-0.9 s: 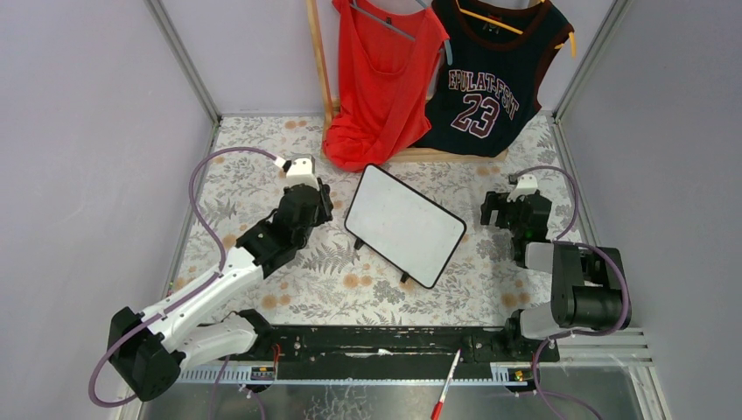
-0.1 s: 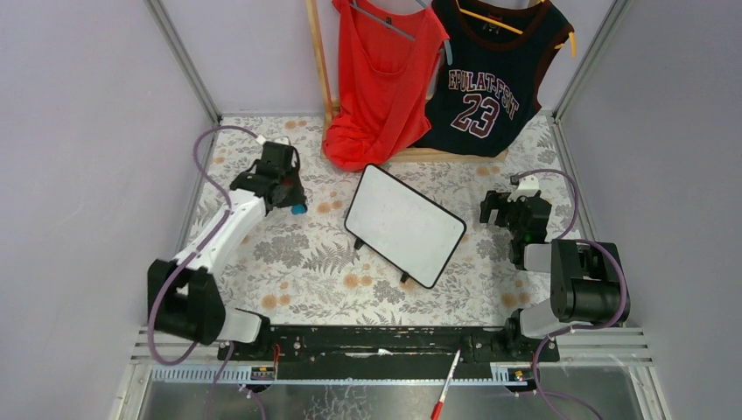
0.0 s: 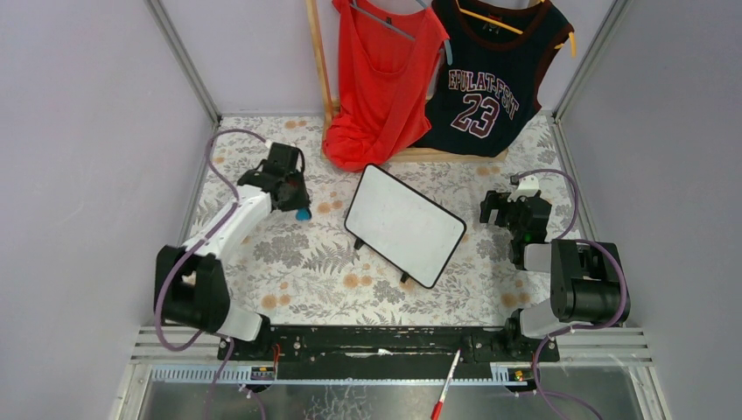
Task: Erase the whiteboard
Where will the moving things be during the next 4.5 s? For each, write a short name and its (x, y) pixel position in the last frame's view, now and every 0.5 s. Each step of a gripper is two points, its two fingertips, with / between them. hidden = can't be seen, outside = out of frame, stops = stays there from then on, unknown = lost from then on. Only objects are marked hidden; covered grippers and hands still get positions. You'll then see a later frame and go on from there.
blue whiteboard eraser: (303, 209) (308, 222) (312, 234) stops
robot's left gripper: (301, 205)/(307, 204) (311, 229)/(317, 228) (310, 232)/(321, 231) (306, 227)/(321, 225) (287, 190)/(307, 187) (266, 198)/(293, 194) (268, 197)/(294, 193) (258, 202)/(284, 195) (260, 200)/(287, 195) (264, 199)/(294, 195)

